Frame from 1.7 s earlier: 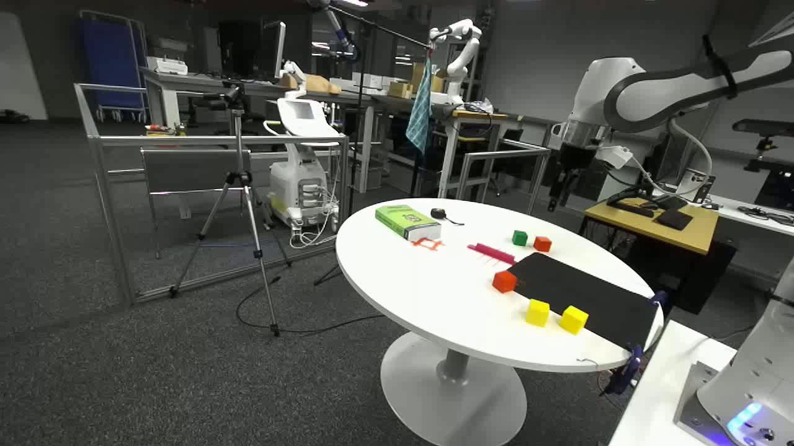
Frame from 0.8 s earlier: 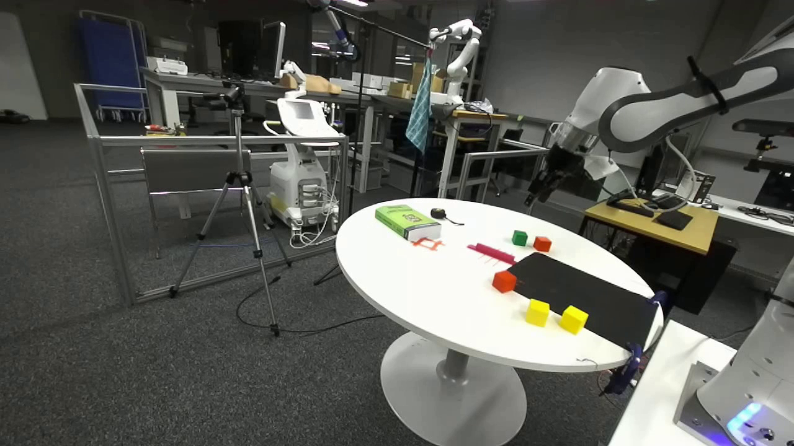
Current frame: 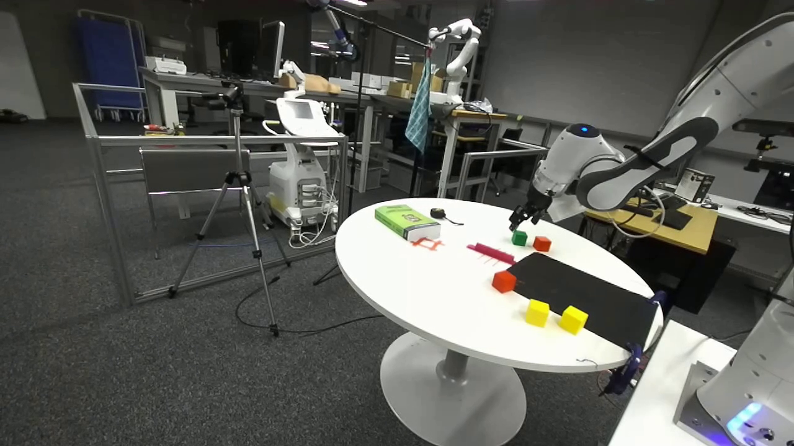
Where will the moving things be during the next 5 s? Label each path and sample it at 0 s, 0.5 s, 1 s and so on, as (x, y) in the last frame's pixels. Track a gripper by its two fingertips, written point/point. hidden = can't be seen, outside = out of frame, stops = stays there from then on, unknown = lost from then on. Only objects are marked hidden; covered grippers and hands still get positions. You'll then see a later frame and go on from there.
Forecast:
gripper: (531, 223)/(512, 230) (530, 248)/(510, 255) (527, 246)/(511, 254) (526, 246)/(509, 253) (525, 259)/(508, 266) (507, 264)/(488, 271) (511, 271)/(492, 278) (512, 275)/(491, 282) (511, 273)/(490, 280) (504, 281)/(491, 286) (503, 273)/(491, 277)

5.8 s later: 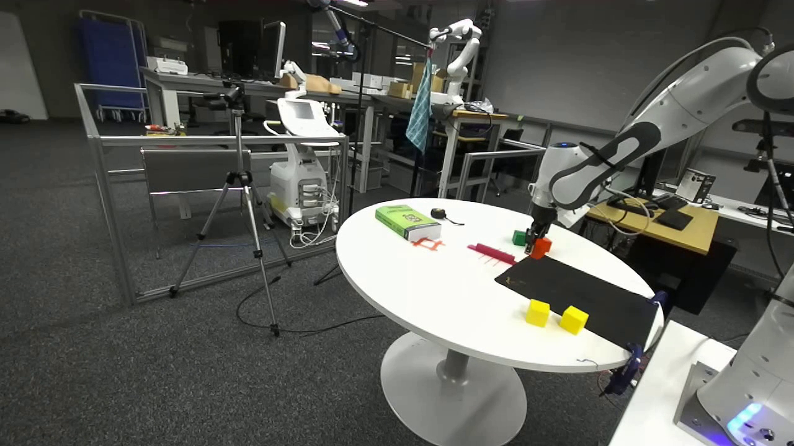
red cube: (536, 250) (549, 257) (562, 264) (574, 270) (568, 274) stops
gripper: (536, 246)/(529, 252) (562, 254)/(558, 259) (569, 266)/(568, 273) (570, 269)/(569, 276) (562, 269)/(559, 276) (559, 275)/(555, 282) (563, 276)/(559, 283) (564, 277)/(560, 284) (565, 273)/(558, 284) (563, 261)/(556, 273) (573, 262)/(565, 272)

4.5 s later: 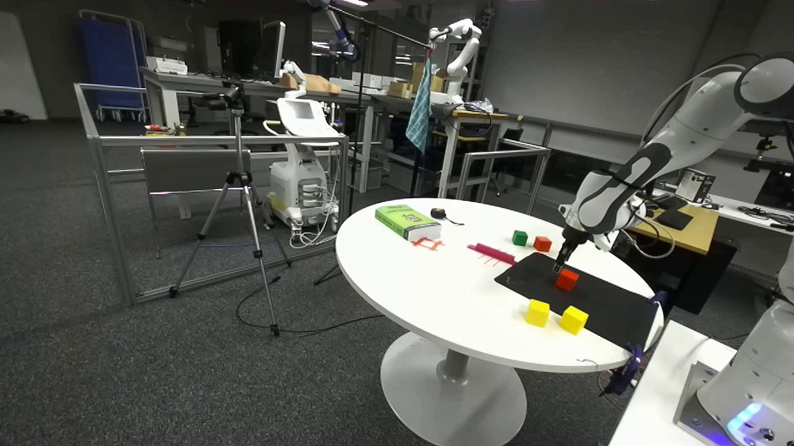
yellow cube: (573, 320) (573, 320) (573, 320) (573, 320) (573, 320) (573, 320) (573, 320) (576, 312) (586, 289) (596, 265) (594, 265)
gripper: (563, 260)/(556, 271) (574, 263)/(566, 273) (586, 276)/(580, 286) (586, 277)/(580, 288) (586, 295)/(578, 308) (585, 303)/(578, 318) (581, 311)/(577, 327) (577, 318)/(575, 329) (578, 294)/(576, 304) (599, 268)/(599, 276) (594, 254)/(593, 263)

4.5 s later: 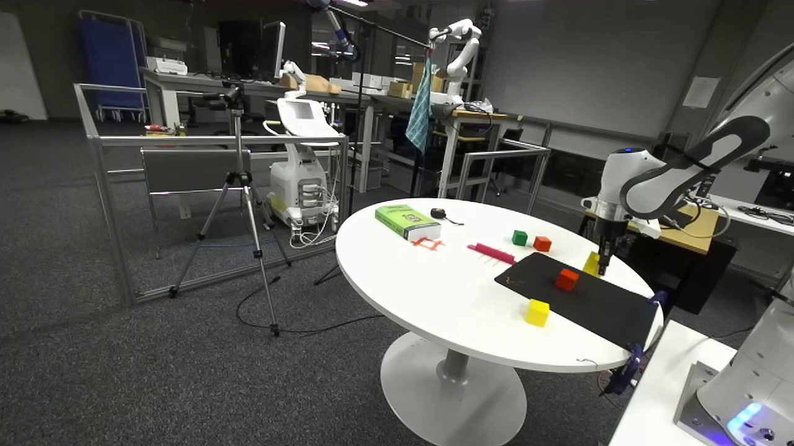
yellow cube: (597, 264) (594, 265) (592, 266) (589, 267) (584, 265) (580, 262) (578, 262) (580, 266) stops
gripper: (600, 266)/(599, 275) (594, 255)/(593, 263) (595, 267)/(594, 276) (594, 267)/(593, 275) (589, 261)/(587, 269) (583, 258)/(581, 265) (582, 261)/(580, 269) (586, 266)/(584, 273) (587, 266)/(585, 274) (584, 269)/(583, 276) (581, 269)/(579, 276)

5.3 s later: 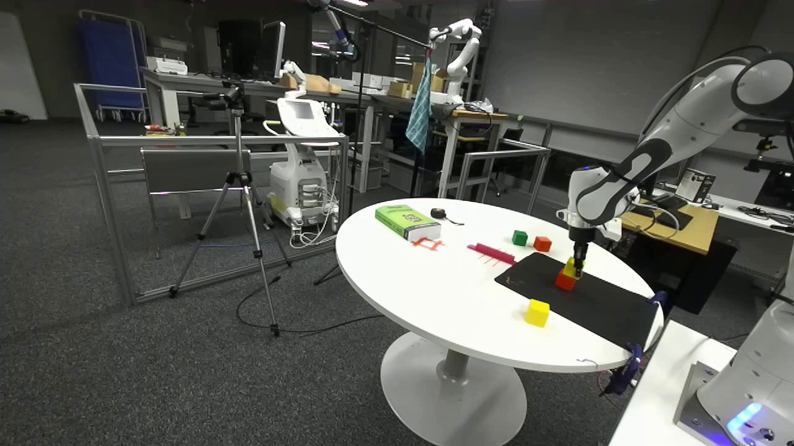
gripper: (580, 268)/(578, 276) (580, 265)/(578, 277) (578, 261)/(575, 273) (571, 239)/(564, 248) (562, 212)/(551, 216) (551, 201)/(540, 205) (546, 209)/(537, 214) (559, 219)/(552, 225) (556, 220)/(551, 227) (539, 220)/(540, 231) (538, 227)/(542, 238)

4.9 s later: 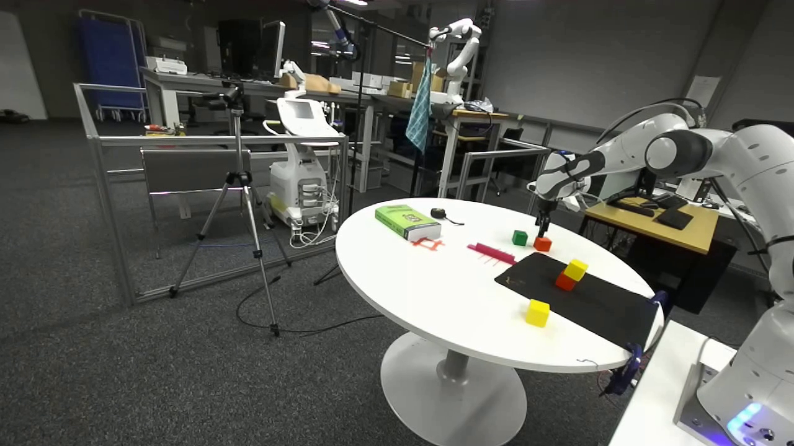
red cube: (542, 244) (542, 244) (542, 244) (542, 244) (542, 242) (542, 239) (544, 219) (560, 202) (574, 210) (591, 220) (609, 230)
gripper: (538, 225)/(540, 237) (541, 229)/(545, 240) (543, 231)/(547, 241) (542, 236)/(547, 246) (543, 239)/(547, 247) (544, 235)/(546, 241) (547, 215)/(546, 220) (567, 199)/(561, 202) (580, 207)/(573, 210) (595, 216)/(588, 218) (617, 228)/(612, 232)

